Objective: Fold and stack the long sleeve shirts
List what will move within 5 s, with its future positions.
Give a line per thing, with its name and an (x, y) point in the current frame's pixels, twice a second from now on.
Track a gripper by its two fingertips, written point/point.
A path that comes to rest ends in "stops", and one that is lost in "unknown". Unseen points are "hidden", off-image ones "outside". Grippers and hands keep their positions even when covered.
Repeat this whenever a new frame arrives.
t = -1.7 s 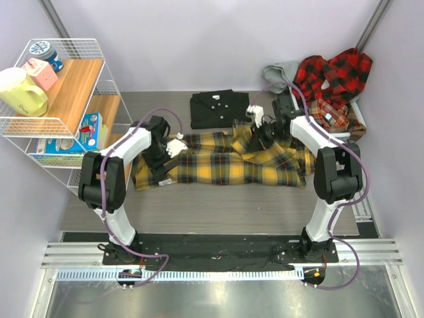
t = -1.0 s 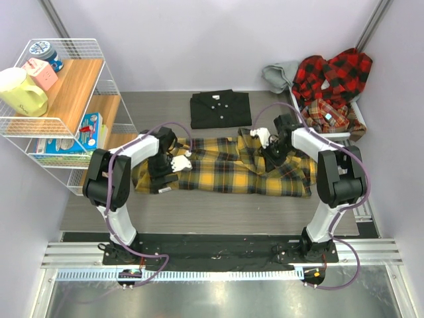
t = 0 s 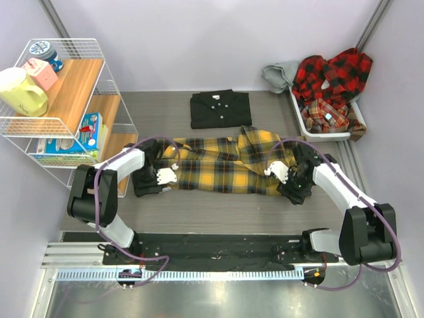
yellow plaid long sleeve shirt: (227, 166) (227, 166) (227, 166) (227, 167) (229, 170) (231, 175) stops
robot's left gripper: (138, 184)/(139, 196) (135, 189)/(135, 189) (132, 186)/(132, 186) (132, 186)/(132, 187) (131, 188)/(131, 188) (132, 192)/(130, 201) (143, 149)/(150, 172) (152, 134)/(168, 152) (158, 136)/(173, 153) (182, 142)/(195, 160) (220, 135)/(235, 150)
robot's right gripper: (294, 203)/(298, 194) (303, 198)/(303, 198) (306, 198)/(310, 190) (299, 200)/(304, 192) (306, 195)/(306, 195) (315, 210)/(318, 203) (300, 184)/(310, 172) (292, 181)/(304, 177) (290, 185)/(295, 184) (268, 154)/(268, 154) (245, 131)/(245, 131)

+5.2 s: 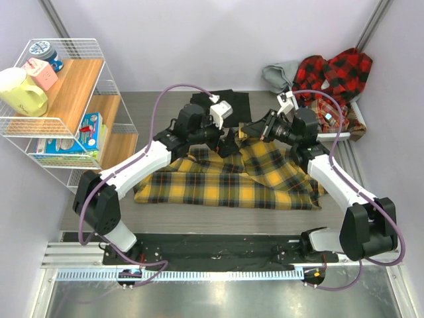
robot's left gripper: (226, 135)/(240, 149) (232, 121)/(232, 121) (226, 93)/(226, 93) (209, 105)/(209, 105) (181, 167)/(181, 167) (168, 168)/(167, 171) (165, 153)/(164, 167) (163, 177)/(169, 185) (153, 184)/(158, 194) (175, 146)/(181, 163) (173, 166)/(179, 177)
robot's right gripper: (243, 128)/(244, 129) (246, 127)/(254, 127) (299, 154)/(314, 150) (301, 172)/(314, 167) (296, 184)/(306, 180) (296, 184)/(303, 181) (280, 176)/(286, 172) (271, 181)/(277, 177) (277, 178)/(287, 173) (311, 166)/(321, 164) (345, 183)/(355, 184)

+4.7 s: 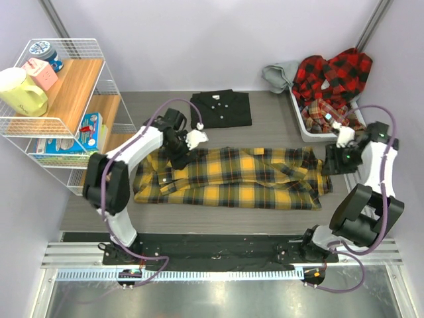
yellow plaid long sleeve shirt: (231, 179) (224, 176) (217, 173) (217, 174) (217, 174) (217, 173) (215, 172) (214, 173) (216, 176) (217, 177) (219, 180)
robot's left gripper: (178, 155)/(183, 169) (168, 166)/(174, 176) (158, 168)/(166, 178) (158, 169)/(166, 178) (161, 165)/(168, 173) (155, 165)/(161, 170) (151, 169)/(158, 174) (166, 181)/(172, 189) (163, 170)/(170, 181) (175, 178)/(179, 190) (179, 183)/(182, 195)
robot's right gripper: (322, 174)/(332, 173) (339, 183)/(349, 184) (298, 179)/(306, 177) (294, 176)/(295, 175) (287, 154)/(295, 151) (284, 150)/(287, 148) (273, 135)/(277, 133) (274, 125)/(281, 121) (256, 133)/(262, 129) (254, 162)/(260, 159) (259, 159)/(265, 156)

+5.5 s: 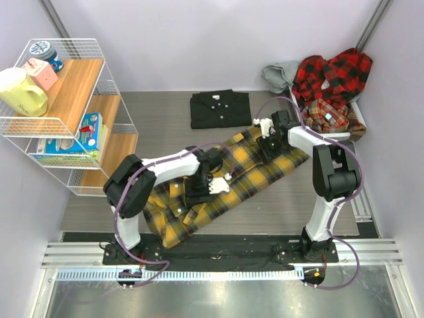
yellow plaid long sleeve shirt: (221, 184) (229, 197) (238, 205) (240, 204) (242, 202) (242, 201) (243, 201) (244, 198) (243, 203) (246, 205) (254, 193)
robot's left gripper: (190, 196)/(190, 208) (208, 213)/(208, 225) (223, 224)/(222, 239) (203, 208)/(197, 236) (201, 236)/(188, 258) (208, 249)/(194, 266) (213, 237)/(203, 253) (215, 234)/(211, 241) (208, 246)/(208, 246) (204, 239)/(204, 240) (237, 204)/(235, 205)
robot's right gripper: (265, 161)/(271, 158) (269, 160)/(276, 156) (269, 165)/(277, 160) (249, 170)/(257, 164) (233, 197)/(237, 192) (229, 201)/(233, 197) (227, 208)/(231, 204) (225, 210)/(228, 206) (222, 203)/(228, 194) (247, 175)/(257, 169) (257, 174)/(267, 170)

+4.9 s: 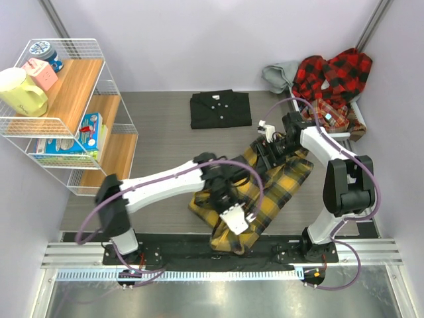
yellow plaid long sleeve shirt: (254, 193) (254, 193) (254, 192) (250, 195) (233, 197) (224, 196) (224, 195) (224, 195) (223, 185) stops
robot's left gripper: (226, 212)/(225, 213) (241, 200)/(234, 204) (242, 147)/(235, 170) (199, 150)/(205, 171) (171, 150)/(187, 166) (165, 155)/(180, 156) (188, 155)/(197, 155) (198, 151)/(201, 151) (193, 142)/(198, 142) (179, 141)/(192, 148) (183, 188)/(196, 189)
robot's right gripper: (254, 174)/(265, 170) (261, 173)/(272, 171) (263, 172)/(272, 169) (247, 179)/(257, 174) (225, 194)/(228, 184) (227, 164)/(233, 153) (246, 159)/(254, 156) (247, 150)/(249, 150) (246, 139)/(250, 138) (253, 144)/(266, 140) (250, 183)/(261, 185)

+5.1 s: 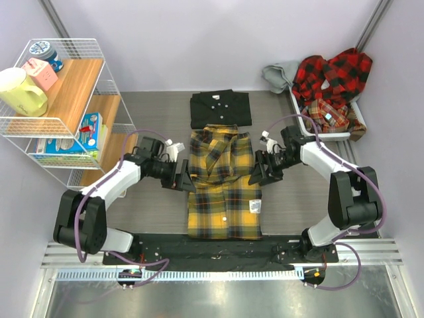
robot's left gripper: (184, 190)/(196, 190) (194, 187)/(200, 188) (187, 186)/(199, 188) (196, 185)/(198, 185) (193, 184)/(196, 184) (184, 171)/(194, 175) (202, 178)/(207, 187) (207, 185)/(207, 187) (216, 180)/(216, 180) (211, 183)/(212, 183) (209, 174)/(214, 177)
robot's right gripper: (249, 183)/(259, 185) (243, 183)/(248, 182) (245, 184)/(256, 182) (246, 181)/(250, 180) (243, 177)/(251, 176) (245, 180)/(249, 178) (236, 184)/(238, 183) (231, 180)/(234, 180) (229, 180)/(231, 180) (228, 179)/(232, 179) (231, 183)/(235, 182)

